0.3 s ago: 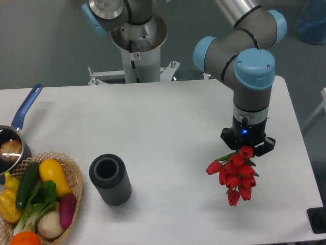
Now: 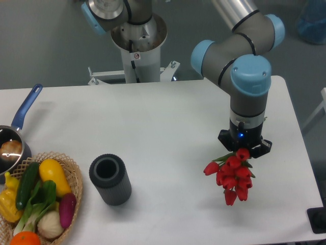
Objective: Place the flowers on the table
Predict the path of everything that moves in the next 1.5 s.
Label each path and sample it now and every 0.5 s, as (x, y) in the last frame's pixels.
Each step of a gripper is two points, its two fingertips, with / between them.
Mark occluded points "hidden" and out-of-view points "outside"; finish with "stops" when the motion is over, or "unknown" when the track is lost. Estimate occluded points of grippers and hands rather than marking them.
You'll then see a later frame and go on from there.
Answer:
red tulip bouquet: (233, 174) (223, 178) (214, 183) (204, 183)
gripper: (244, 160)/(241, 159) (233, 165)/(229, 164) (231, 168)/(217, 164) (240, 167)/(212, 159)

